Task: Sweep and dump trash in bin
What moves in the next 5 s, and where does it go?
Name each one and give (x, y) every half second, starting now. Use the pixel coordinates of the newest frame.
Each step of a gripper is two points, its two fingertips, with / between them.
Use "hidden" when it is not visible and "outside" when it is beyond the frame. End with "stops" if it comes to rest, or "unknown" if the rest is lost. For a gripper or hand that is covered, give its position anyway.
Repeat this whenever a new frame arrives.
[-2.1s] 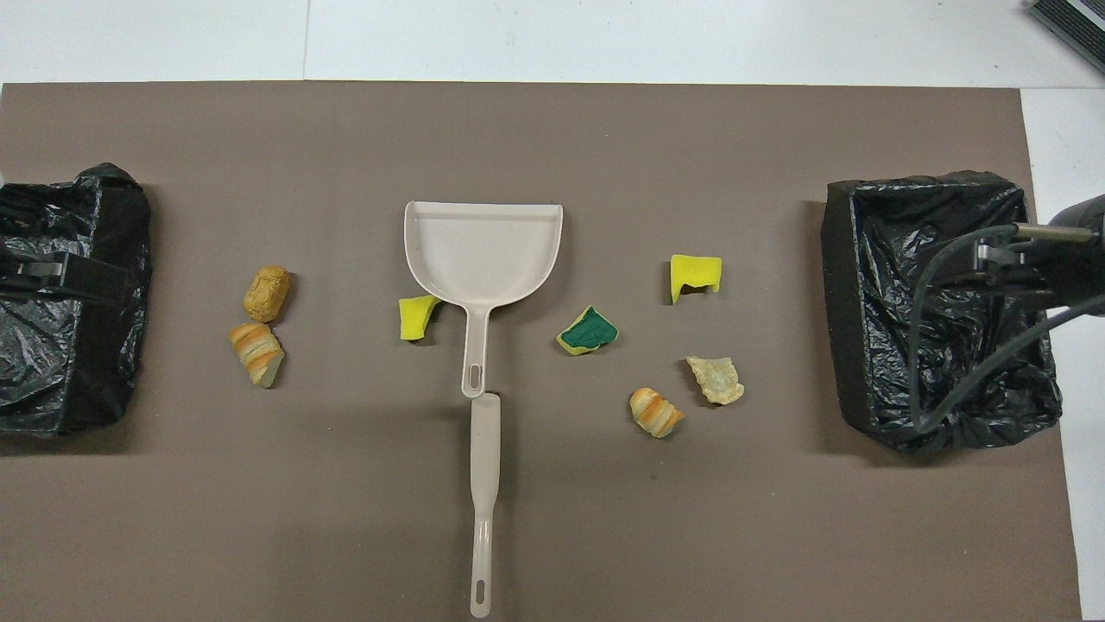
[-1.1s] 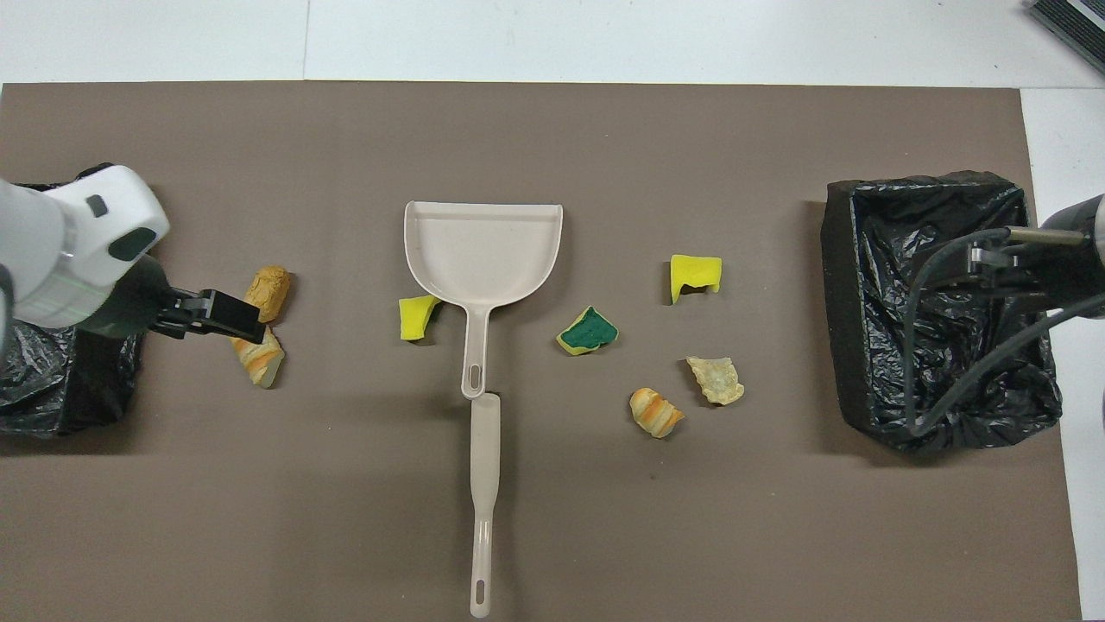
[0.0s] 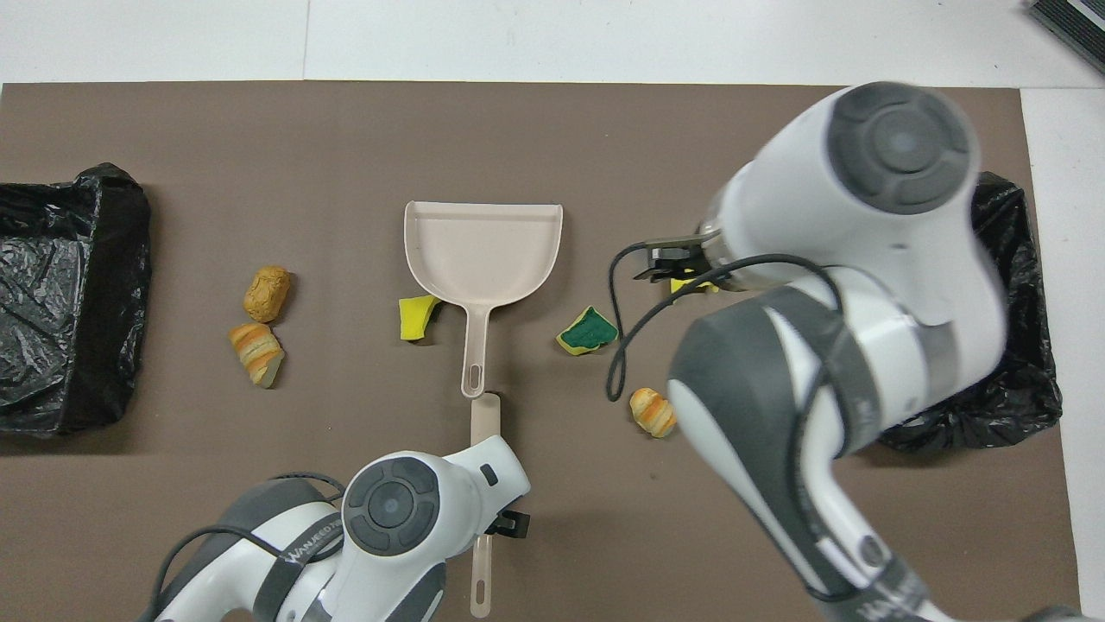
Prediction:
beige dustpan: (482, 273) (482, 273) (482, 273) (482, 273) (482, 273) (487, 270) (502, 238) (531, 222) (540, 267) (554, 301) (543, 311)
beige hand brush: (483, 498) (483, 498) (483, 498) (483, 498) (483, 498) (473, 498) (444, 488) (408, 477) (342, 421) (240, 349) (207, 330)
robot's left gripper: (504, 518)/(439, 504) (506, 529)/(455, 519) (506, 541)/(461, 532) (501, 545)/(458, 537) (498, 549)/(471, 544) (485, 544)/(467, 542) (452, 530)/(434, 528) (417, 533)/(398, 531) (354, 477)/(334, 478) (255, 382)/(234, 383) (194, 380)/(174, 380)
robot's right gripper: (734, 270)/(653, 273) (592, 279)/(519, 281) (524, 301)/(456, 306) (511, 322)/(447, 326) (521, 338)/(466, 342) (500, 332)/(479, 333) (517, 306)/(496, 311) (609, 267)/(591, 283) (617, 281)/(608, 303) (633, 285)/(633, 308) (609, 288)/(610, 309)

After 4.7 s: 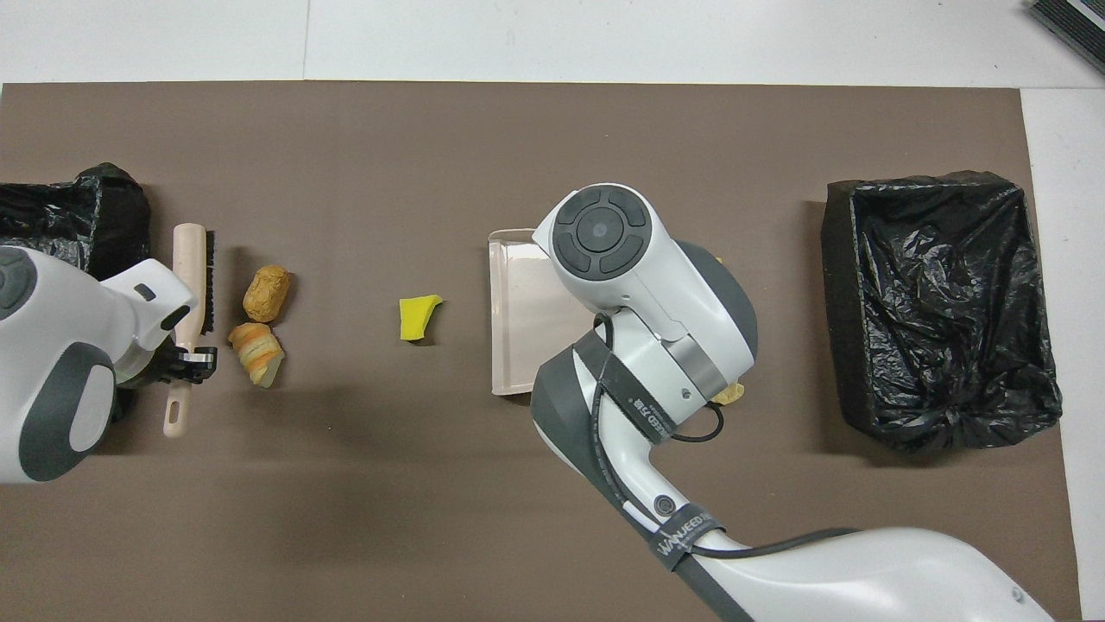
beige dustpan: (563, 311) (525, 311) (501, 313) (498, 310) stops
beige hand brush: (187, 323) (224, 335) (293, 339) (379, 357) (402, 357) (325, 362) (257, 412) (274, 430) (357, 409) (369, 372) (338, 331)
brown bread roll: (266, 292) (269, 292) (331, 297) (436, 310) (478, 336) (473, 352) (468, 354) (466, 354) (466, 354) (477, 345) (492, 331)
striped croissant piece: (257, 354) (266, 356) (307, 363) hidden hidden (306, 375) (306, 375) (314, 375) (386, 363) (433, 354) (454, 348)
small yellow sponge piece: (418, 316) (418, 316) (404, 321) (472, 300) (501, 291) (499, 292) (498, 293) (497, 294) (497, 294) (500, 290) (503, 285)
robot's left gripper: (195, 373)/(174, 375) (230, 381)/(211, 381) (299, 386)/(281, 385) (377, 404)/(360, 403) (429, 415)/(412, 413) (321, 399)/(303, 400) (269, 442)/(249, 452) (289, 475)/(270, 485) (378, 452)/(361, 459) (448, 424)/(431, 429) (372, 376)/(354, 383)
robot's right gripper: (629, 288)/(629, 310) (593, 287)/(594, 308) (569, 291)/(570, 312) stops

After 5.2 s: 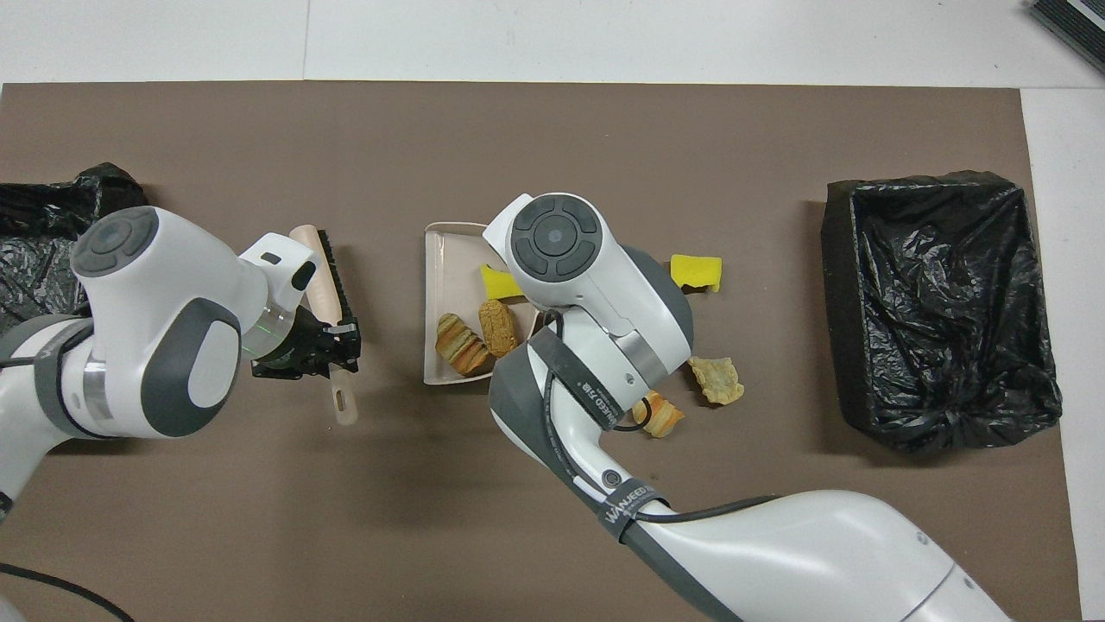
beige dustpan: (497, 302) (578, 285) (741, 283) (936, 283) (1031, 294) (1037, 286) (1046, 271) (1036, 254) (897, 218) (743, 177) (627, 190)
beige hand brush: (328, 318) (340, 318) (409, 395) (454, 486) (456, 505) stops
brown bread roll: (497, 327) (585, 316) (753, 320) (936, 323) (1039, 331) (1011, 328) (959, 325) (920, 323) hidden hidden (920, 323)
striped croissant piece: (461, 346) (542, 332) (705, 339) (886, 340) (984, 349) (966, 347) (919, 353) (884, 358) hidden hidden (884, 358)
small yellow sponge piece: (504, 283) (595, 264) (757, 263) (939, 266) (1041, 275) (1021, 267) (974, 258) (939, 251) (939, 251) hidden (939, 251)
robot's left gripper: (350, 363)/(332, 369) (358, 365)/(340, 370) (425, 438)/(406, 441) (470, 532)/(451, 535) (474, 553)/(456, 556) (477, 544)/(438, 552) (429, 461)/(362, 473) (347, 353)/(277, 362) (250, 301)/(174, 305) (200, 290)/(112, 286) (199, 289)/(110, 285)
robot's right gripper: (567, 285)/(567, 306) (668, 275)/(666, 299) (850, 270)/(849, 296) (1051, 279)/(1050, 306) outside outside outside outside (1020, 222)/(1009, 252) (825, 237)/(802, 255) (642, 265)/(617, 270)

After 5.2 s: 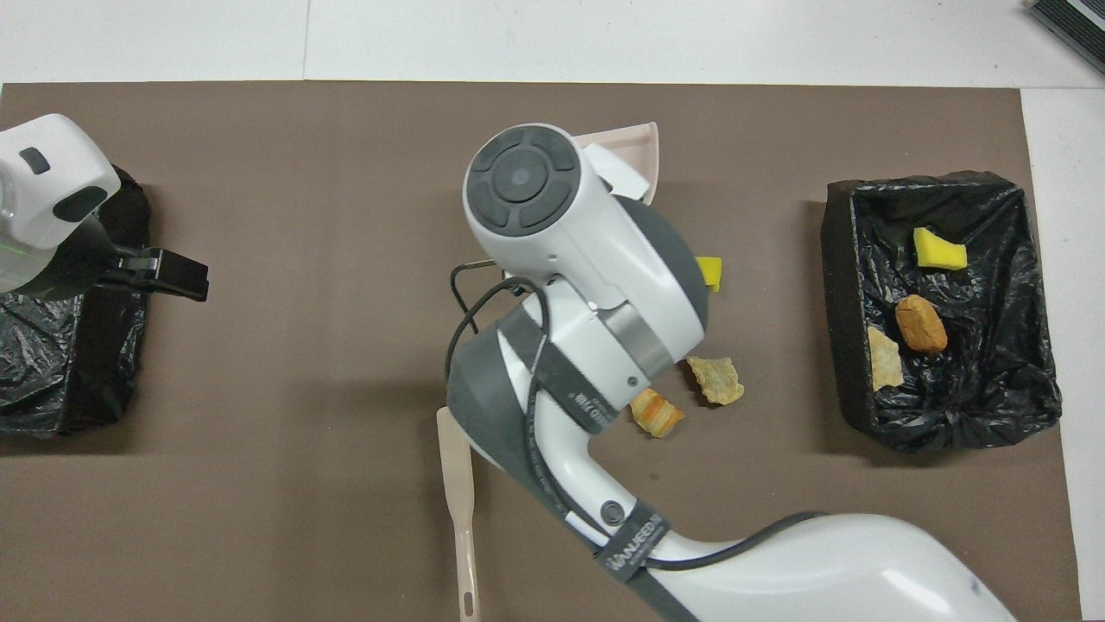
beige dustpan: (592, 199) (475, 256) (456, 268) (458, 275) (458, 275) (458, 275) (458, 275) (458, 275) (452, 272) (407, 233) (345, 207)
robot's left gripper: (198, 289)/(109, 285) (192, 288)/(104, 281) (185, 280)/(97, 271) (173, 276)/(85, 268) (224, 259)/(143, 248) (395, 280)/(328, 271) (484, 333)/(420, 327) (476, 346)/(425, 343) (463, 349)/(442, 351) (427, 306)/(406, 310) (325, 283)/(303, 280)
robot's right gripper: (590, 281)/(566, 284) (483, 321)/(461, 321) (465, 331)/(443, 331) (472, 328)/(442, 329) (507, 280)/(460, 276) (650, 227)/(570, 207) (834, 223)/(744, 202) (910, 279)/(816, 260) (926, 286)/(832, 267) (916, 286)/(823, 267) (825, 320)/(732, 313)

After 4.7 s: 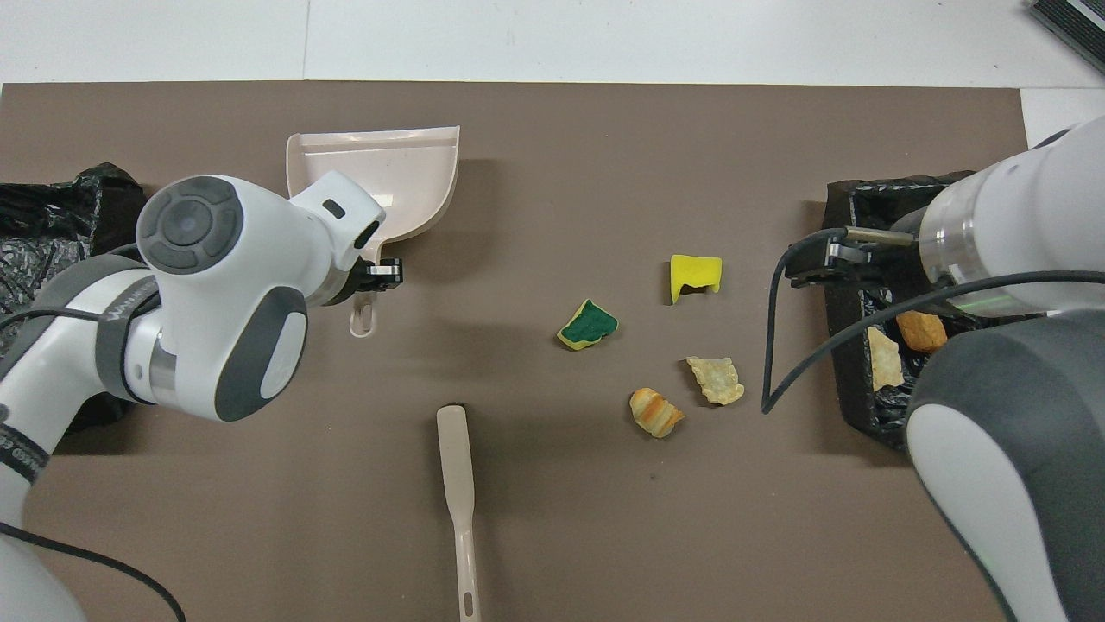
beige dustpan: (373, 202) (320, 211) (281, 236) (263, 285) (265, 298) (266, 299) (266, 299) (272, 298) (317, 300) (392, 315) (450, 332)
beige hand brush: (459, 508) (459, 508) (459, 508) (459, 508) (459, 508) (459, 508) (472, 491) (549, 440) (649, 433) (730, 431) (752, 434)
robot's left gripper: (380, 282)/(358, 284) (282, 285)/(261, 279) (214, 304)/(197, 292) (156, 334)/(148, 315) (159, 340)/(153, 321) (160, 340)/(154, 320) (158, 339)/(152, 319) (159, 337)/(153, 317) (202, 326)/(198, 305) (291, 330)/(290, 308) (362, 352)/(360, 331)
robot's right gripper: (893, 292)/(801, 275) (758, 371)/(666, 368) (607, 497)/(522, 498) (520, 556)/(446, 560) (499, 565)/(434, 568) (493, 581)/(444, 583) (482, 561)/(463, 561) (542, 506)/(522, 502) (639, 503)/(619, 496) (719, 491)/(700, 483) (759, 496)/(739, 490)

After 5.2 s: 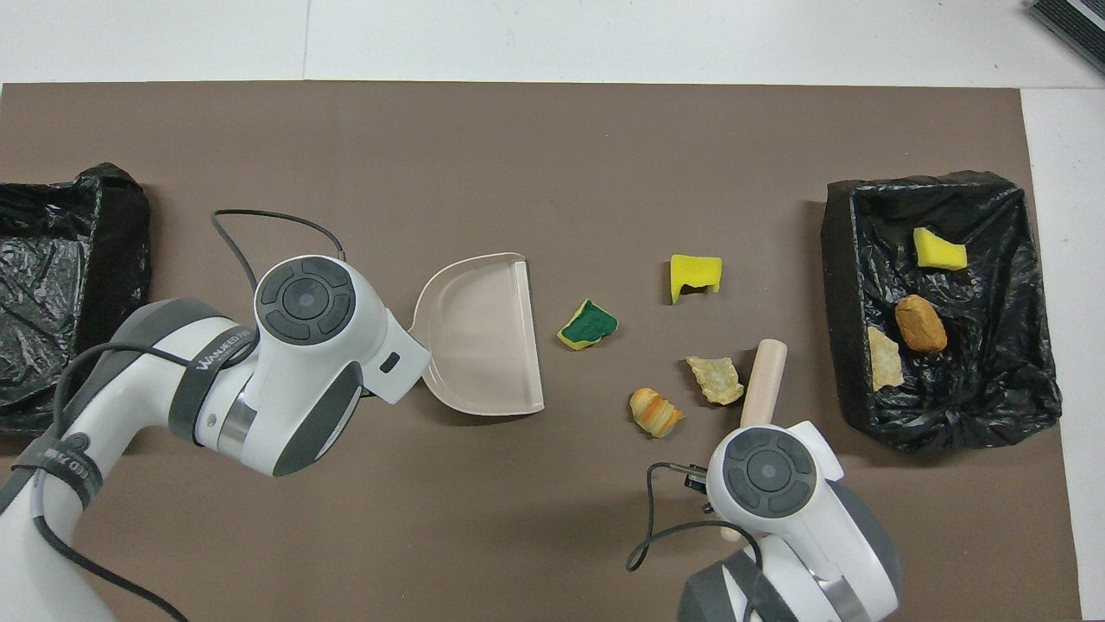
beige dustpan: (464, 337) (493, 357) (499, 361) (497, 359) (484, 347) (465, 335) stops
beige hand brush: (751, 437) (675, 439) (602, 440) (550, 449) (561, 431) (676, 330) (745, 266) (709, 290) (594, 324) (530, 348) (521, 352)
green and yellow sponge piece: (587, 325) (586, 325) (577, 322) (566, 316) (551, 306) (529, 289) (528, 288) (530, 283) (530, 278) (482, 282) (473, 285)
notched yellow sponge piece: (694, 275) (694, 275) (694, 275) (694, 275) (694, 275) (694, 275) (691, 276) (664, 287) (561, 330) (499, 357) (494, 359)
small striped croissant piece: (656, 411) (643, 410) (577, 401) (519, 391) (506, 382) (489, 368) (489, 368) (495, 365) (497, 361) (467, 371) (466, 375)
pale torn croissant piece: (715, 380) (662, 362) (595, 359) (553, 354) (539, 344) (520, 330) (520, 329) (523, 325) (520, 321) (470, 323) (466, 327)
robot's left gripper: (370, 356)/(369, 335) (402, 373)/(401, 351) (404, 374)/(404, 352) (404, 371)/(404, 350) (390, 364)/(389, 343) (368, 357)/(366, 336) (369, 357)/(367, 336) (375, 361)/(371, 340) (378, 366)/(373, 345) stops
robot's right gripper: (748, 500)/(729, 493) (661, 506)/(644, 500) (592, 507)/(574, 501) (547, 525)/(528, 521) (564, 504)/(545, 504) (692, 398)/(673, 400) (784, 329)/(765, 332) (739, 347)/(721, 351) (623, 383)/(606, 388) (559, 415)/(541, 419) (546, 421)/(528, 424)

